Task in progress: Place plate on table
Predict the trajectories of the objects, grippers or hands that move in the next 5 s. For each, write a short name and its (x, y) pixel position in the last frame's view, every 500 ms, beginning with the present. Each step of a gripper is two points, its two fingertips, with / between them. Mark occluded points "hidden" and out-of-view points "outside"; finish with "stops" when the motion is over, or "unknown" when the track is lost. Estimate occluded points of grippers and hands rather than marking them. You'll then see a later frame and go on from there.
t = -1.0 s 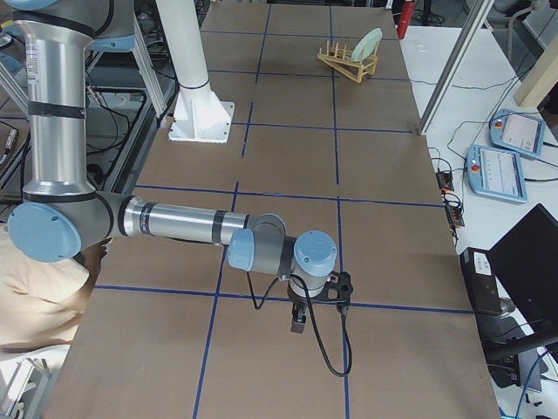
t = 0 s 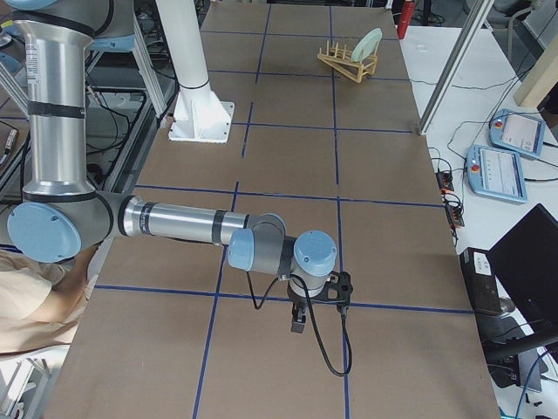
right gripper: outside outside outside (359, 16)/(370, 11) (358, 24)/(370, 18) (360, 28)/(371, 23) (365, 29)/(374, 26) (369, 31)/(377, 30) (373, 26)/(379, 26) (378, 18)/(382, 19) (376, 18)/(380, 19)

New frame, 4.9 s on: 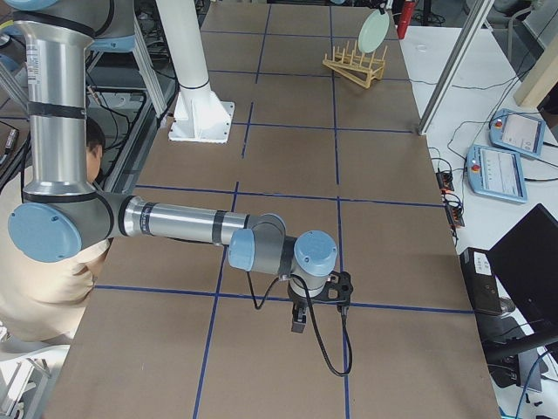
pale green plate: (373, 31) (350, 52) (327, 72) (306, 82) (290, 84) (287, 88) (284, 92) stops
right gripper: (381, 12)/(385, 13) (361, 37)/(364, 39) (340, 62)/(343, 65) (319, 76)/(321, 81) (303, 80)/(305, 86) (309, 70)/(315, 79) (316, 61)/(325, 72) outside outside outside outside

